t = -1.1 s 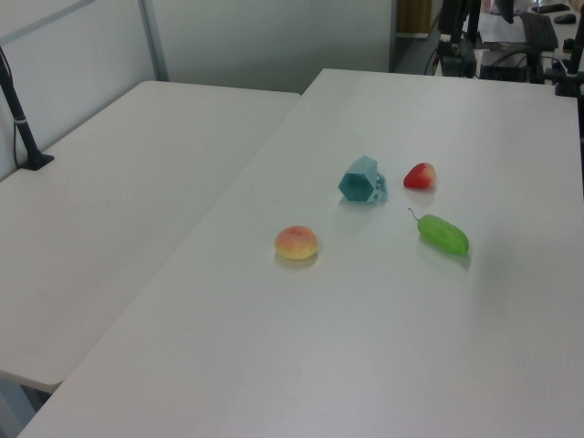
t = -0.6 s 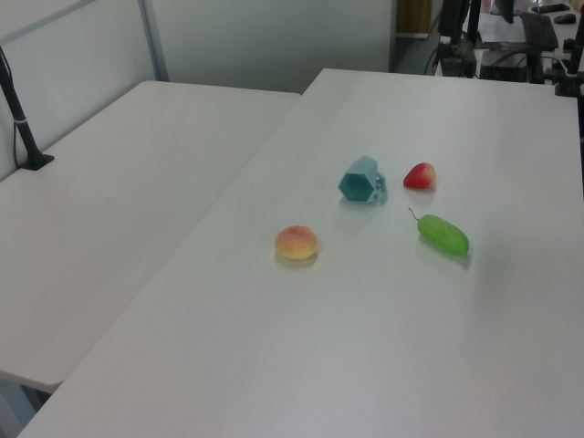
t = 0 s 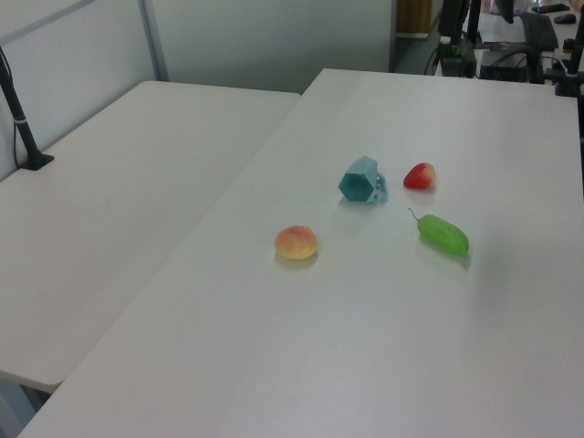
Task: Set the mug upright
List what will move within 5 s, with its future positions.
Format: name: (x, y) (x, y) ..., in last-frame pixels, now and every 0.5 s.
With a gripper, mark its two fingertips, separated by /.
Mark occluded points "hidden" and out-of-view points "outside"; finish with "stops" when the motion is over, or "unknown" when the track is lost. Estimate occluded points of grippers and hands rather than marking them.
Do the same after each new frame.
teal hexagonal mug: (363, 180) (363, 180) (363, 180) (363, 180) (363, 180) (363, 180) (363, 180) (366, 177) (369, 165) (372, 144) (385, 125)
gripper: (450, 45)/(441, 57) (450, 46)/(440, 58) (435, 61)/(424, 75) (396, 85)/(377, 106) (372, 127)/(351, 155) (363, 144)/(345, 177) (368, 153)/(352, 186) (376, 156)/(365, 181) (371, 155)/(369, 159) (374, 131)/(373, 132) (393, 115)/(392, 115)

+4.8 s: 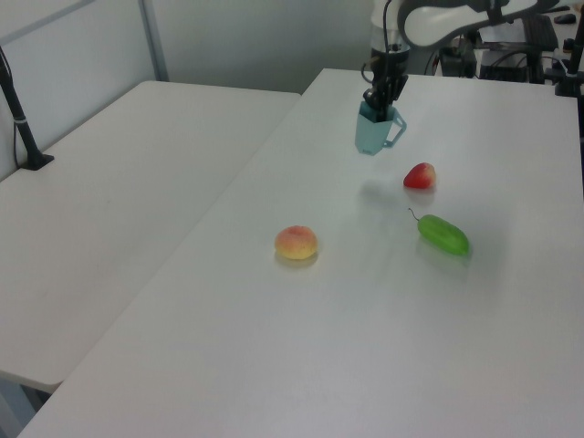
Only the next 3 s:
teal hexagonal mug: (377, 129) (402, 119) (411, 132) (405, 136) stops
gripper: (383, 120)/(382, 121) (409, 113)/(408, 114) (417, 127)/(416, 127) (417, 128)/(412, 131) (410, 106)/(393, 117) (432, 43)/(410, 50) (457, 34)/(431, 40)

